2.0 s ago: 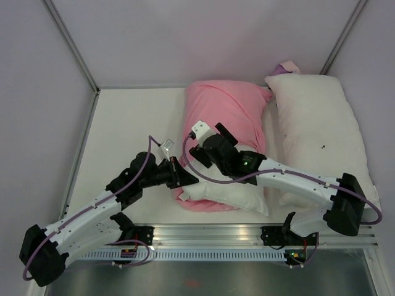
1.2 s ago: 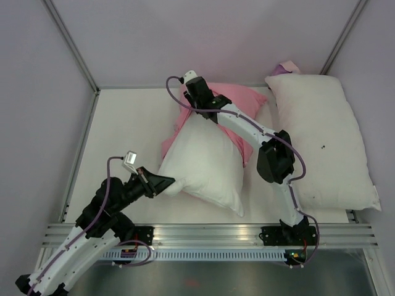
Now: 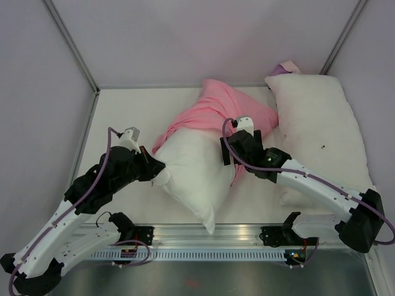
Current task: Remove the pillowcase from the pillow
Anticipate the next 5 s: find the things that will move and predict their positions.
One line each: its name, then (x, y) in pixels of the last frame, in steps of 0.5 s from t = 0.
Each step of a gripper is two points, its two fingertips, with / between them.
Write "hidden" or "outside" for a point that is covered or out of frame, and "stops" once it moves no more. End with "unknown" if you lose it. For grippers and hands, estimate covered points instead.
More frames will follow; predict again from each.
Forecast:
white pillow: (207, 151) (187, 150) (186, 147) (212, 146) (205, 142) (197, 142) (191, 141) (191, 141) (193, 139) (197, 132) (200, 128)
pink pillowcase: (223, 116) (194, 111) (187, 109) (220, 106) (236, 111) (233, 113) (232, 113) (232, 113) (230, 113) (233, 113) (235, 115)
robot's left gripper: (163, 164)/(163, 164) (143, 159)/(143, 159) (129, 168)/(129, 168) (171, 165)/(171, 165) (141, 137)/(160, 130) (144, 170)/(162, 164) (162, 196)/(177, 191) (179, 199)/(192, 194) (192, 186)/(192, 186) (196, 165)/(196, 165) (197, 157)/(197, 157)
robot's right gripper: (227, 153)/(249, 149) (234, 142)/(254, 144) (228, 118)/(246, 120) (269, 129)/(269, 129) (237, 148)/(237, 148) (229, 150)/(246, 152) (228, 146)/(248, 148) (225, 147)/(244, 148) (217, 143)/(237, 141) (221, 146)/(241, 144) (223, 149)/(242, 148)

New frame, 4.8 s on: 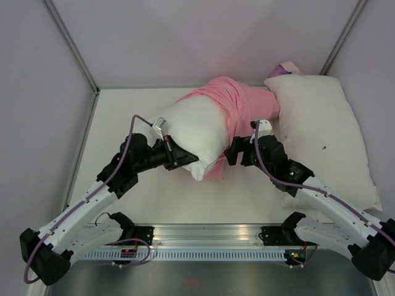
white pillow: (201, 126) (199, 130) (190, 141) (169, 148) (164, 150) (162, 151) (160, 153) (149, 160) (143, 159) (141, 148) (147, 147)
pink pillowcase: (236, 112) (235, 117) (228, 121) (215, 126) (213, 128) (213, 128) (212, 129) (214, 135) (216, 124) (215, 102) (222, 100)
robot's left gripper: (197, 158)/(197, 158) (196, 154)/(196, 154) (173, 169)/(173, 169) (153, 179)/(153, 179) (152, 178)/(152, 178) (150, 179)/(151, 179) (150, 180)/(150, 180) (123, 181)/(123, 181) (93, 186)/(93, 186) (85, 183)/(85, 183) (85, 181)/(85, 181)
robot's right gripper: (225, 152)/(244, 149) (232, 147)/(238, 147) (254, 135)/(254, 135) (235, 140)/(253, 141) (256, 131)/(271, 141) (255, 122)/(266, 133) (256, 121)/(256, 121) (271, 99)/(271, 99) (283, 72)/(283, 72) (287, 42)/(287, 42) (299, 48)/(299, 48)

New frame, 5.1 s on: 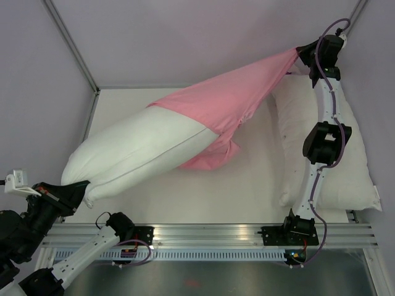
white pillow: (148, 147) (146, 146) (88, 187) (144, 144) (167, 142) (171, 147) (169, 149) (158, 141) (170, 132) (182, 121) (185, 118)
pink pillowcase: (223, 101) (225, 103) (167, 163) (192, 119) (199, 103) (202, 101) (206, 102) (227, 111) (236, 112) (245, 109) (247, 108)
robot's left gripper: (85, 181)/(85, 181) (80, 180)/(80, 180) (15, 200)/(15, 200) (100, 172)/(100, 172) (158, 186)/(158, 186) (163, 195)/(163, 195) (164, 199)/(164, 199) (137, 190)/(138, 190) (109, 189)/(109, 189) (139, 190)/(149, 190) (146, 169)/(166, 161)
robot's right gripper: (300, 49)/(300, 49) (306, 52)/(306, 52) (347, 53)/(347, 53) (307, 54)/(307, 54) (197, 98)/(214, 96) (180, 132)/(199, 119) (189, 104)/(192, 103) (226, 84)/(226, 84) (245, 84)/(245, 84) (249, 87)/(268, 90) (235, 113)/(254, 116)

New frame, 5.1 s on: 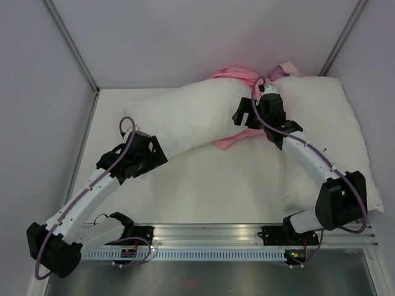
white pillow: (185, 118) (185, 118) (185, 118) (185, 115) (181, 119) (170, 125) (151, 149) (131, 169) (141, 162) (179, 151) (191, 156)
pink pillowcase: (247, 108) (247, 108) (247, 108) (247, 107) (240, 109) (229, 109) (223, 114) (227, 112) (237, 114) (239, 119) (239, 118)
robot's left gripper: (145, 169)/(165, 160) (142, 174)/(159, 163) (136, 174)/(150, 160) (145, 151)/(145, 151) (139, 144)/(139, 144) (127, 144)/(127, 144) (77, 152)/(77, 152) (51, 158)/(51, 158) (114, 122)/(114, 122) (169, 71)/(169, 71) (152, 97)/(171, 90)
robot's right gripper: (234, 117)/(253, 120) (233, 122)/(251, 124) (232, 126)/(250, 128) (237, 128)/(256, 130) (244, 128)/(263, 133) (248, 124)/(253, 126) (261, 116)/(261, 116) (270, 83)/(270, 83) (275, 78)/(275, 78) (262, 119)/(265, 120) (275, 113)/(298, 120)

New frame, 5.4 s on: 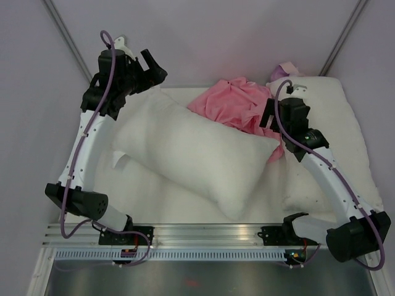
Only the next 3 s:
white pillow: (191, 151) (176, 157) (144, 150) (136, 145) stops
robot's left gripper: (146, 82)/(166, 74) (149, 142)/(164, 138) (149, 152)/(162, 152) (146, 170)/(159, 171) (158, 187)/(169, 185) (160, 189)/(168, 189) (169, 193)/(173, 196)
robot's right gripper: (265, 117)/(288, 122) (235, 166)/(250, 168) (186, 168)/(202, 169) (220, 157)/(242, 156) (240, 173)/(261, 173) (236, 178)/(256, 180) (236, 183)/(252, 186)

